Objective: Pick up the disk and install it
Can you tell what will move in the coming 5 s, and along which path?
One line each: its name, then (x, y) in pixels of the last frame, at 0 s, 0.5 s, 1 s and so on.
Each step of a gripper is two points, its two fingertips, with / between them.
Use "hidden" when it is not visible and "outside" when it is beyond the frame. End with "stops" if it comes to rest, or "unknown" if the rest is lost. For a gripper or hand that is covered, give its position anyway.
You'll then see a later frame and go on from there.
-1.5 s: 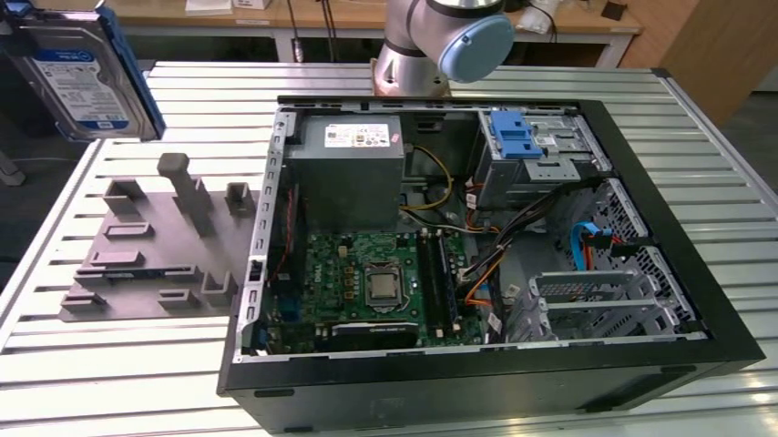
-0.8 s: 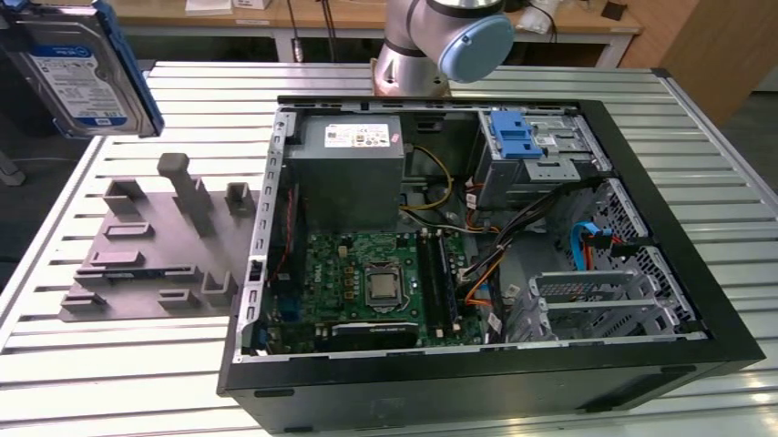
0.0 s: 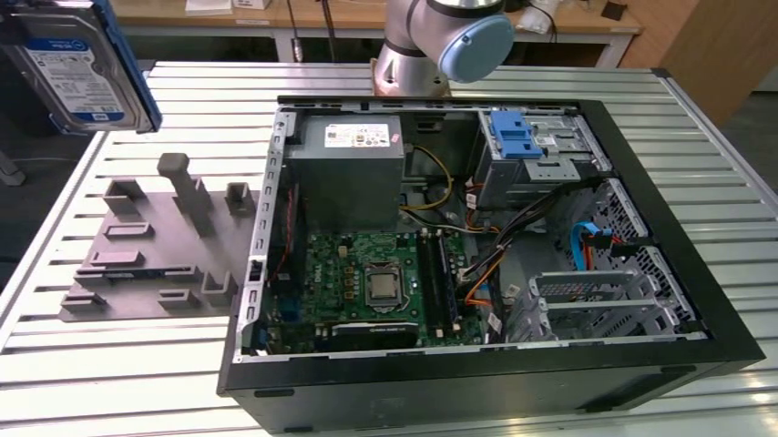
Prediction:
hard disk in blue caddy: (79, 67) (77, 64) (75, 60) (73, 57) (71, 53) (67, 46) (62, 38) (58, 30) stops
gripper: (35, 28)/(22, 42) (32, 23)/(18, 37) (28, 17)/(14, 31) (28, 16)/(13, 30) (25, 12)/(10, 25) (19, 2)/(3, 15) outside outside stops

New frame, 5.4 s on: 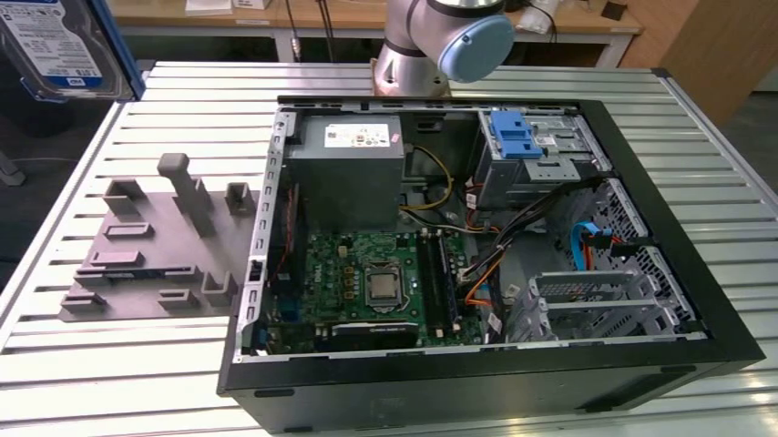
hard disk in blue caddy: (55, 27) (51, 30) (49, 34) (52, 35) (55, 37) (57, 40) (60, 44) (62, 46) (66, 49) (67, 54) (70, 58)
gripper: outside outside outside outside outside outside outside outside (12, 2)/outside (10, 7)/outside (8, 12)/outside

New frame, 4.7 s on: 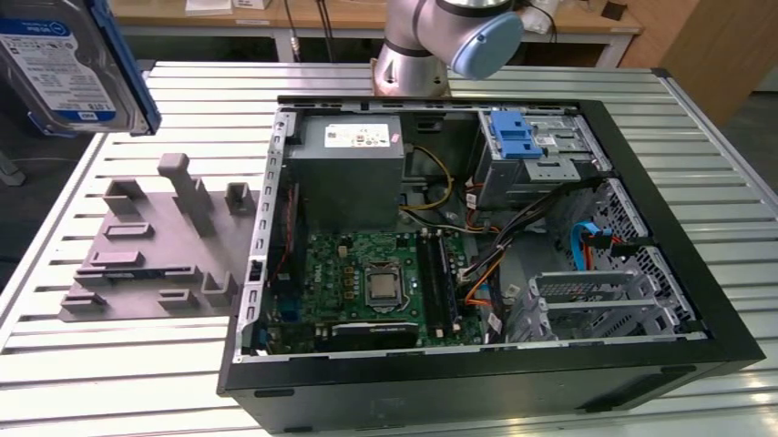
hard disk in blue caddy: (67, 56) (72, 59) (76, 63) (81, 66) (87, 69) (95, 71) (103, 74) (111, 76) (117, 78) (123, 80) (130, 82)
gripper: (9, 9)/outside (8, 13)/outside (13, 16)/outside (21, 19)/(2, 35) (30, 21)/(12, 38) (39, 23)/(21, 40) (47, 26)/(29, 43) (55, 28)/(37, 45) (62, 30)/(45, 48) (69, 32)/(52, 50) (76, 34)/(59, 52)

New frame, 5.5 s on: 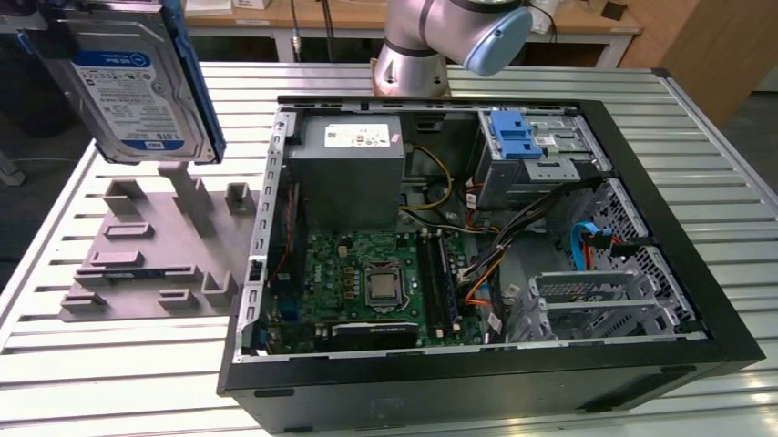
hard disk in blue caddy: (136, 84) (142, 85) (147, 87) (154, 89) (161, 91) (168, 93) (176, 94) (183, 96) (193, 97) (205, 100) (212, 101)
gripper: (83, 36)/(67, 54) (90, 38)/(74, 57) (97, 40)/(82, 59) (104, 42)/(89, 61) (112, 44)/(97, 63) (120, 46)/(105, 64) (127, 47)/(113, 66) (135, 49)/(122, 68) (150, 52)/(137, 72) (159, 54)/(147, 73) (167, 56)/(156, 75)

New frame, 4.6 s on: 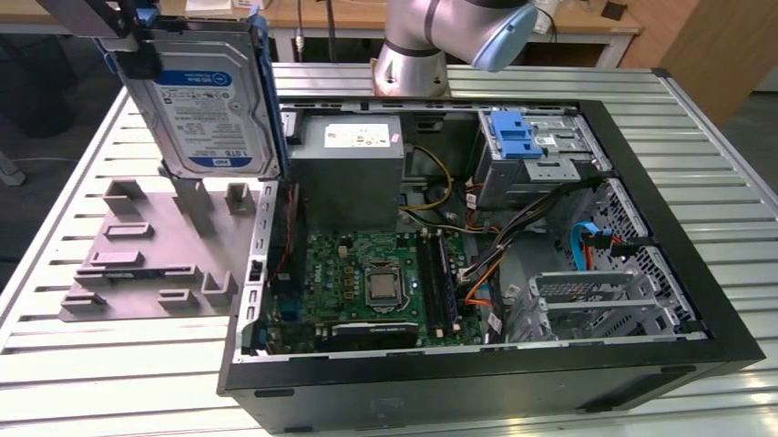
hard disk in blue caddy: (207, 101) (213, 102) (222, 102) (232, 102) (242, 102) (251, 102) (260, 102) (270, 102) (277, 102) (284, 102) (293, 102)
gripper: (160, 54)/(149, 74) (169, 56)/(157, 76) (178, 56)/(167, 76) (190, 57)/(180, 76) (203, 57)/(194, 76) (216, 57)/(207, 76) (225, 57)/(216, 77) (231, 57)/(223, 77) (238, 58)/(231, 77) (245, 58)/(238, 77) (255, 58)/(248, 77)

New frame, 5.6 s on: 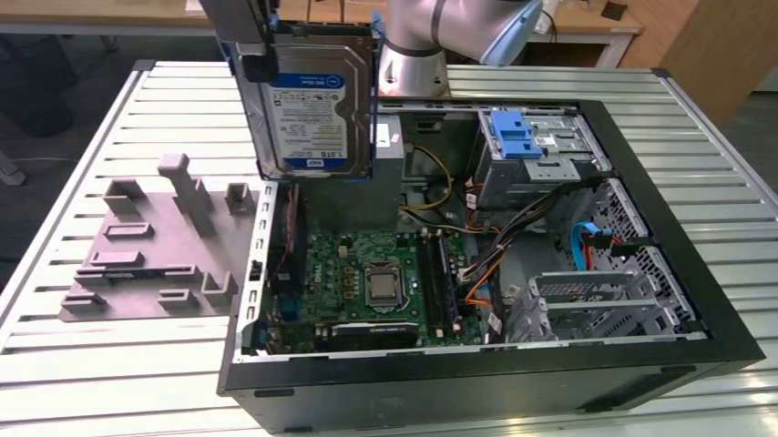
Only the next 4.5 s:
hard disk in blue caddy: (308, 102) (317, 102) (327, 102) (336, 102) (346, 102) (359, 102) (374, 102) (392, 102) (407, 102) (411, 102)
gripper: (271, 58)/(265, 77) (281, 58)/(277, 77) (293, 58)/(289, 77) (299, 59)/(295, 77) (311, 59)/(308, 78) (323, 59)/(321, 78) (341, 59)/(340, 78) (360, 59)/(360, 78) (376, 59)/(377, 78) (378, 59)/(379, 78)

